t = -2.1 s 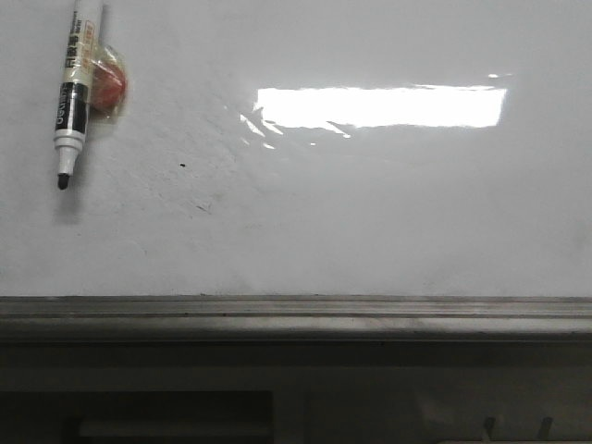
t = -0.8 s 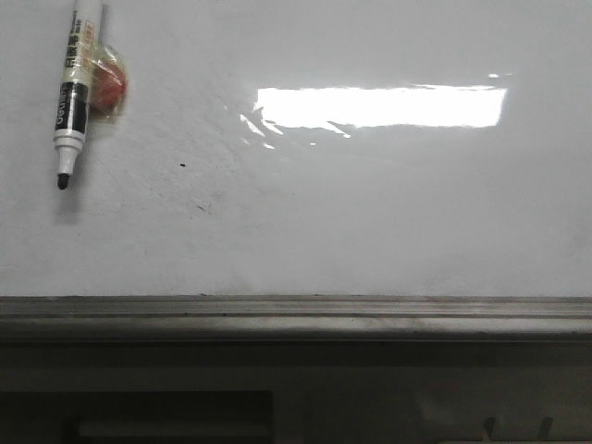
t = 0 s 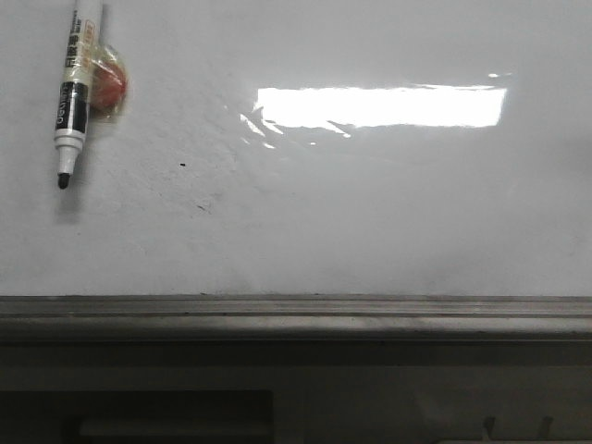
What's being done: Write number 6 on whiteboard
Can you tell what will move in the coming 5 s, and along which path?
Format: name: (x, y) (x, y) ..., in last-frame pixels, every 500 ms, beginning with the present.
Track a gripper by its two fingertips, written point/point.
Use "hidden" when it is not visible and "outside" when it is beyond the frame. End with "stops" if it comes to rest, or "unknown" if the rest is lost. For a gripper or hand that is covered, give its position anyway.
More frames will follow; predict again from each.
whiteboard marker with red magnet: (78, 81) (78, 81) (78, 81) (78, 81) (75, 82) (95, 86) (152, 89) (188, 71) (184, 73) (208, 57) (254, 28)
left gripper: outside outside (15, 40)/(0, 79) (90, 94)/(47, 122) (91, 100)/(76, 113) (100, 117)/(84, 126) (139, 140)/(118, 148) (171, 123)/(150, 130) (170, 125)/(146, 132) (136, 78)/(110, 82) (83, 0)/(65, 0)
right gripper: outside outside outside outside outside outside (434, 10)/(466, 72) (256, 1)/(288, 32) (205, 10)/(250, 46) (236, 11)/(272, 32) (282, 0)/(315, 6)

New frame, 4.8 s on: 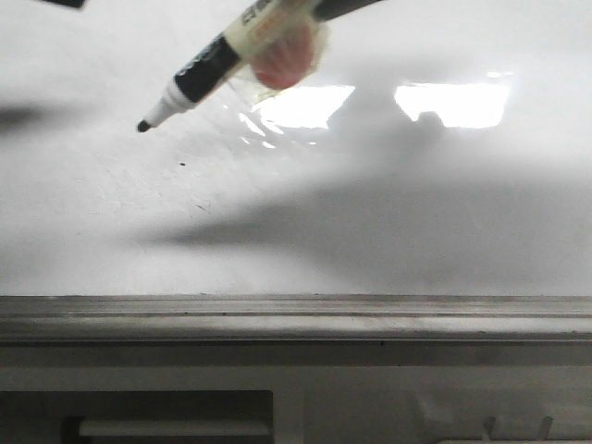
whiteboard marker with red magnet: (254, 28) hidden hidden (359, 105) (384, 77) (403, 40) (364, 34) (352, 0) (376, 31) (321, 9) (287, 6)
left gripper: (83, 0)/(65, 0) outside outside outside outside outside outside outside outside (118, 3)/(102, 8) (223, 15)/(198, 37)
right gripper: (282, 0)/(315, 6) outside outside (377, 72)/(405, 86) (406, 42)/(432, 57) (426, 7)/(451, 22) (382, 2)/(409, 17) outside (412, 0)/(441, 4) outside outside

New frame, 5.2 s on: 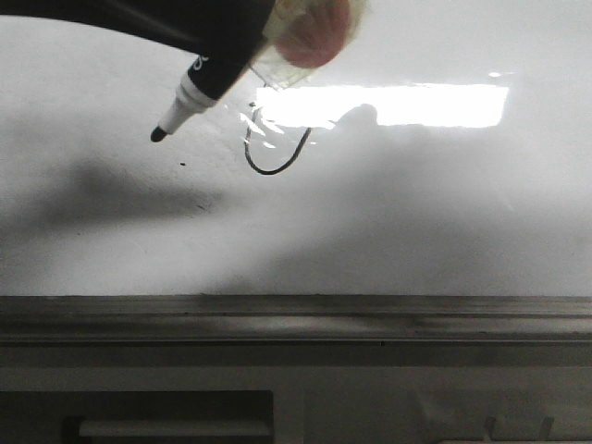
whiteboard marker with red magnet: (273, 5) (264, 0) (264, 0) (217, 0) (95, 6) (96, 32) (130, 31) (127, 41) stops
left gripper: (265, 20)/(236, 48) (255, 68)/(227, 61) (251, 79)/(226, 65) (214, 71)/(190, 59) (118, 29)/(98, 38) (123, 79)/(108, 86) (164, 74)/(138, 85) (194, 71)/(135, 94) outside outside outside

